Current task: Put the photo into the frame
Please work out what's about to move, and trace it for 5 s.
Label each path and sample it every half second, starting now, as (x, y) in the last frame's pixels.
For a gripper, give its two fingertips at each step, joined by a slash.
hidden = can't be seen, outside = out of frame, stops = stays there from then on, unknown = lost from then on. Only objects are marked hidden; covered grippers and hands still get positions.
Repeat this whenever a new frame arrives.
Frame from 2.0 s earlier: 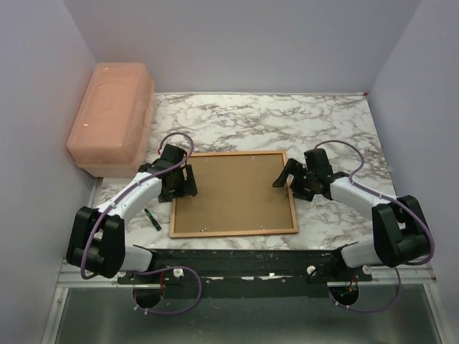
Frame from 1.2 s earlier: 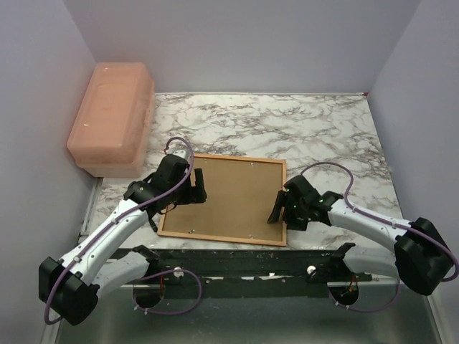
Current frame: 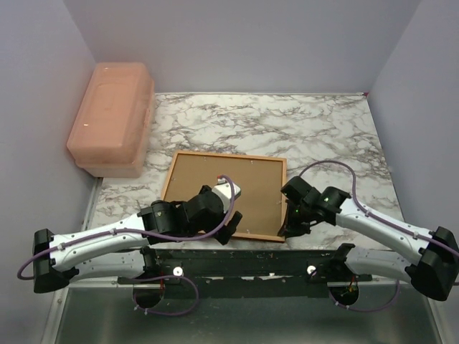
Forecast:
wooden picture frame: (224, 195) (219, 191) (215, 190) (210, 188) (204, 183) (202, 181) (202, 182) (199, 187) (194, 196) (196, 198) (207, 187)
robot's left gripper: (214, 211)/(234, 229) (223, 215)/(239, 238) (222, 213)/(232, 229) (217, 213)/(222, 221) (203, 207)/(208, 215) (200, 208)/(205, 216) (200, 209)/(205, 217) (198, 207)/(203, 215) (203, 194)/(224, 220) (213, 181)/(237, 209) (213, 191)/(236, 216)
robot's right gripper: (282, 235)/(283, 235) (281, 226)/(282, 226) (282, 224)/(283, 225) (266, 206)/(287, 212) (268, 179)/(287, 169) (269, 213)/(275, 180) (251, 214)/(248, 184) (245, 201)/(244, 193) (253, 212)/(252, 203) (259, 214)/(259, 206) (259, 197)/(262, 192)

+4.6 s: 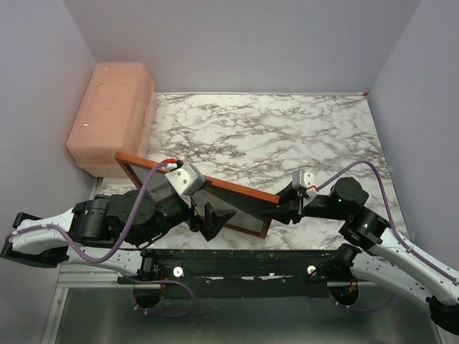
wooden picture frame: (199, 196) (209, 184) (218, 174) (224, 172) (232, 179) (235, 182) (235, 182) (235, 182) (234, 182) (235, 183) (241, 183)
robot's left gripper: (212, 183)/(235, 211) (215, 194)/(238, 217) (221, 202)/(245, 211) (202, 220)/(224, 216) (190, 228)/(212, 221) (189, 228)/(210, 220) (194, 226)/(214, 218) (195, 223)/(214, 214) (199, 220)/(218, 212) (199, 218)/(218, 211) (201, 211)/(221, 204)
robot's right gripper: (259, 211)/(259, 203) (260, 194)/(264, 190) (267, 188)/(271, 188) (267, 193)/(273, 196) (279, 207)/(290, 214) (275, 206)/(295, 215) (267, 199)/(289, 203) (281, 183)/(304, 189) (271, 185)/(290, 192) (272, 192)/(290, 200) (277, 201)/(295, 210)

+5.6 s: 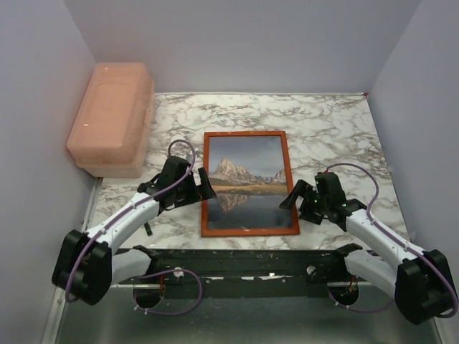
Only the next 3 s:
robot's left gripper: (194, 201)/(215, 195) (178, 184)/(200, 183) (173, 182)/(196, 184) (156, 173)/(182, 173) (151, 166)/(176, 166) (145, 154)/(171, 153) (139, 159)/(166, 157)
robot's right gripper: (282, 205)/(300, 216) (287, 190)/(304, 199) (293, 182)/(311, 186) (297, 171)/(320, 174) (307, 168)/(330, 171) (313, 155)/(336, 160) (312, 162)/(335, 166)

